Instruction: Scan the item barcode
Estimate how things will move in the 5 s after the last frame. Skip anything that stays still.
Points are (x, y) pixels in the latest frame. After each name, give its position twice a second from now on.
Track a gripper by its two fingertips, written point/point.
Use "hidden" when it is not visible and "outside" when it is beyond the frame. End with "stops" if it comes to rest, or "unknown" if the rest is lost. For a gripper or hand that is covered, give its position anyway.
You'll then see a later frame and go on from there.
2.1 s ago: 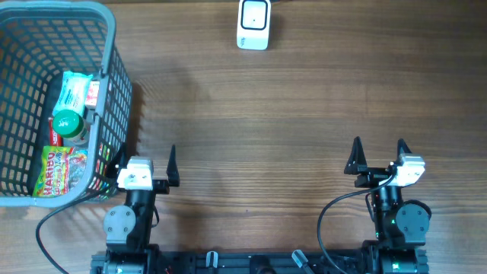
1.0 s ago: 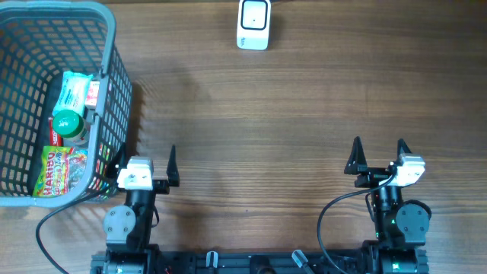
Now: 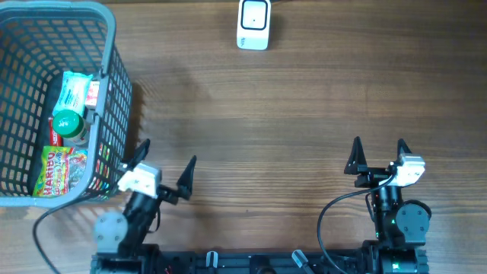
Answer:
green-lidded jar: (71, 127) (71, 127) hidden (71, 127) (71, 127) (72, 128) (73, 128) hidden hidden (78, 39) (178, 51)
robot's left gripper: (151, 141)/(191, 156) (151, 104)/(191, 116) (119, 50)/(166, 54) (11, 94)/(54, 66) (48, 113)/(88, 106) (51, 125)/(89, 117) (67, 130)/(91, 124) (53, 116)/(76, 109) (15, 65)/(43, 54) (61, 25)/(88, 21) (185, 32)/(208, 38)

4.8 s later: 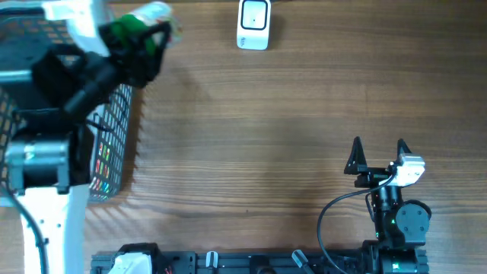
green-lidded jar: (143, 28) (231, 86) (247, 112) (247, 127) (255, 128) (263, 129) stops
robot's left gripper: (139, 21)/(164, 26) (230, 82)/(251, 86) (229, 110)/(250, 115) (243, 119)/(266, 126) (248, 120)/(280, 134) (225, 80)/(267, 95) outside/(53, 52) (61, 115)/(83, 81) (88, 112)/(102, 80) (95, 106)/(106, 83) (89, 116)/(97, 97)

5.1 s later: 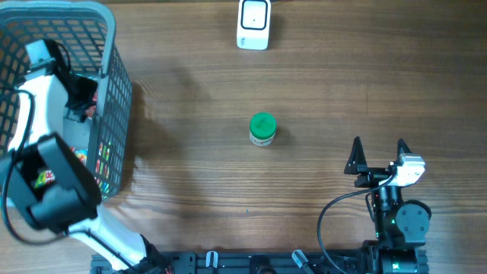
small pink packet: (91, 104) (108, 69) (155, 89) (209, 121) (221, 139) stops
Haribo candy bag: (64, 171) (64, 171) (64, 171) (64, 171) (64, 171) (64, 171) (64, 171) (64, 171) hidden (21, 97) (204, 81)
robot's left gripper: (82, 113)/(91, 94) (65, 83)/(74, 57) (183, 107)/(204, 93) (201, 127)/(219, 115) (208, 139)/(232, 123) (172, 99)/(207, 76) (4, 111)/(28, 60) (56, 175)/(67, 137) (78, 181)/(80, 170) (14, 110)/(14, 110) (215, 56)/(215, 56)

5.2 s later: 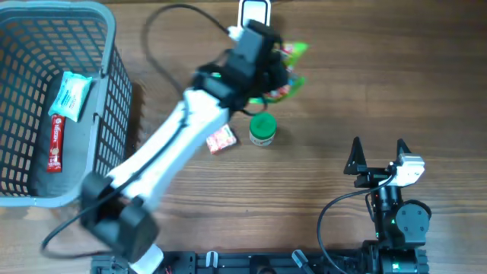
Haribo candy bag: (280, 74) (315, 118) (323, 135) stops
robot's left gripper: (278, 69)/(278, 69) (316, 109)/(316, 109) (300, 132)/(327, 134) (291, 117)/(330, 119) (240, 57)/(289, 58) (99, 47)/(157, 26) (25, 75)/(71, 38) (25, 97)/(61, 59) (51, 106)/(80, 72) (56, 124)/(82, 92) (53, 118)/(74, 84)

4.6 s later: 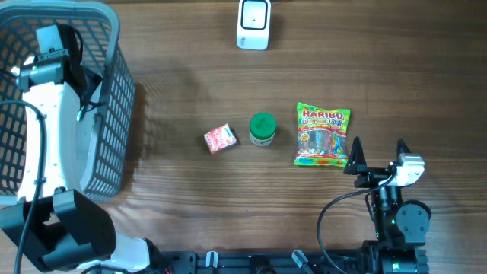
teal wipes packet: (74, 96) (76, 97) (77, 97) (77, 96) (80, 92) (68, 44) (139, 92) (192, 142) (188, 150) stops
robot's left gripper: (56, 120)/(82, 88) (48, 112)/(69, 78) (58, 85)/(96, 79) (65, 78)/(101, 85) (79, 99)/(82, 99) (26, 40)/(29, 40) (196, 120)/(198, 119) (179, 129)/(214, 120) (49, 58)/(103, 31) outside/(4, 84) (57, 137)/(84, 118)

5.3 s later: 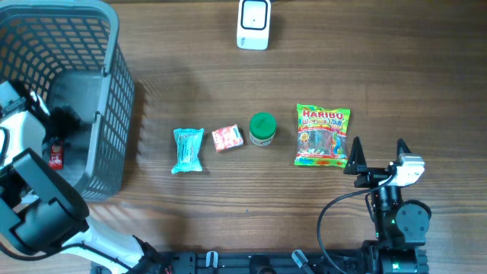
red Nescafe stick sachet: (58, 141) (54, 94) (65, 78) (84, 96) (83, 100) (82, 108) (85, 107) (101, 102) (175, 106) (216, 125) (227, 151)
robot's left gripper: (46, 144)/(78, 124) (90, 134)/(90, 134) (64, 25)/(64, 25) (39, 95)/(53, 59) (70, 110)/(87, 81) (72, 128)/(89, 108) (88, 118)/(88, 118) (85, 93)/(85, 93) (140, 83)/(140, 83) (226, 146)/(226, 146) (234, 149)/(234, 149)

